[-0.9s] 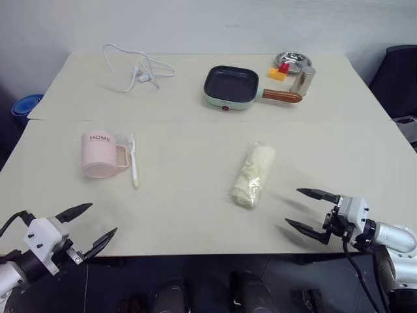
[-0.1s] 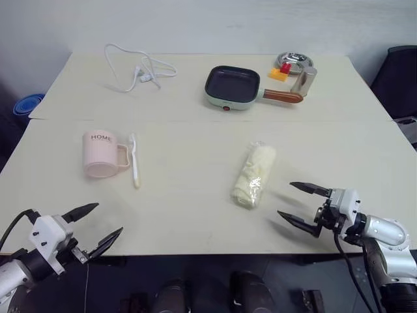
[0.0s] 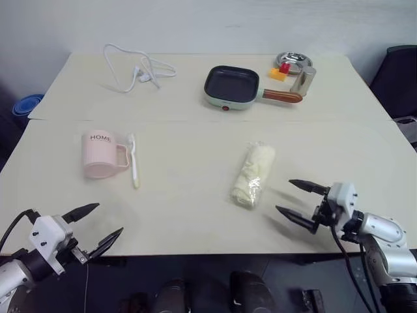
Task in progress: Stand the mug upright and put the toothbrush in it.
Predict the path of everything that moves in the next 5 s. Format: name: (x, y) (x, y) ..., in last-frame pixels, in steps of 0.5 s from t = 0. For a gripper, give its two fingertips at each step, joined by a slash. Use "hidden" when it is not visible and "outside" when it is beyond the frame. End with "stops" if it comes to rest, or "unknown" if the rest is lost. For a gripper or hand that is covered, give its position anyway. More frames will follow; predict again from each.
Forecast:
plastic-wrapped cream towel: (253, 175) (253, 175) (299, 160) (349, 153) (351, 155) (356, 158) stops
pink mug: (102, 155) (102, 155) (102, 155) (102, 155) (102, 155) (108, 152) (90, 157) (72, 163) (75, 162) (81, 118) (195, 141)
left gripper: (100, 203)/(123, 228) (144, 188)/(163, 219) (154, 186)/(173, 216) (136, 186)/(157, 211) (53, 205)/(89, 210) (109, 163)/(143, 170) (92, 158)/(129, 162) (75, 152)/(116, 155) (98, 153)/(117, 157) (108, 122)/(116, 122) (204, 157)/(214, 160)
right gripper: (289, 181)/(275, 206) (262, 178)/(256, 184) (303, 154)/(300, 156) (357, 149)/(352, 154) (298, 150)/(286, 175) (272, 169)/(265, 196) (268, 172)/(259, 198) (263, 174)/(253, 200) (261, 178)/(251, 204) (266, 178)/(256, 204) (308, 179)/(291, 203)

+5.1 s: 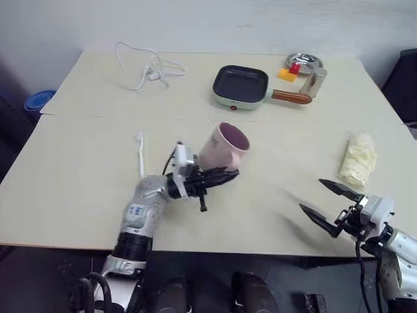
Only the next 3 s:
pink mug: (223, 149) (226, 168) (190, 169) (191, 175) (199, 174) stops
white toothbrush: (140, 158) (140, 158) (140, 158) (140, 158) (140, 158) (140, 158) (156, 112)
left gripper: (228, 168)/(239, 172) (234, 184)/(238, 203) (182, 180)/(195, 208) (134, 180)/(155, 199) (100, 160)/(126, 164) (145, 163)/(149, 166) (156, 128)/(159, 130)
right gripper: (319, 179)/(299, 203) (310, 190)/(294, 218) (285, 182)/(276, 213) (273, 178)/(266, 211) (271, 173)/(265, 210) (270, 167)/(264, 205) (282, 175)/(275, 209)

